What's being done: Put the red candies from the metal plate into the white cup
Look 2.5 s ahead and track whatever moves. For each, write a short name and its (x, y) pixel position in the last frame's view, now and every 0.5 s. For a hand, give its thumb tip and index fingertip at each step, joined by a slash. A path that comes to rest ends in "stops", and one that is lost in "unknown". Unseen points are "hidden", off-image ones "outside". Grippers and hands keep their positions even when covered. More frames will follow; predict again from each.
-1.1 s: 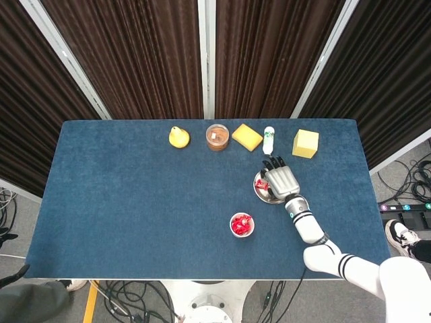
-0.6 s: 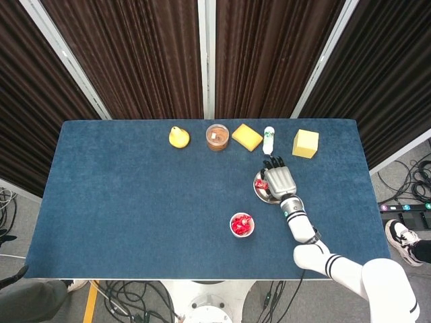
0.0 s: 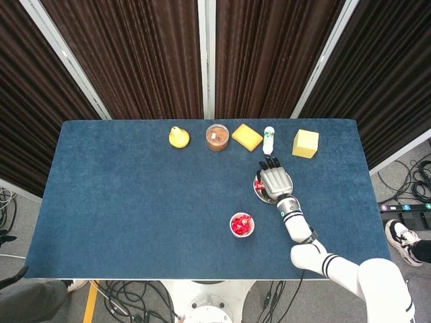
red wrapped candy: (261, 185) (260, 184) (250, 213) (244, 227) (241, 228) (240, 228)
five-fingered robot hand: (263, 190)/(259, 179) (262, 188)/(258, 180) (252, 216)/(246, 209) (248, 230)/(240, 222) (246, 232)/(233, 220) (273, 219)/(258, 198)

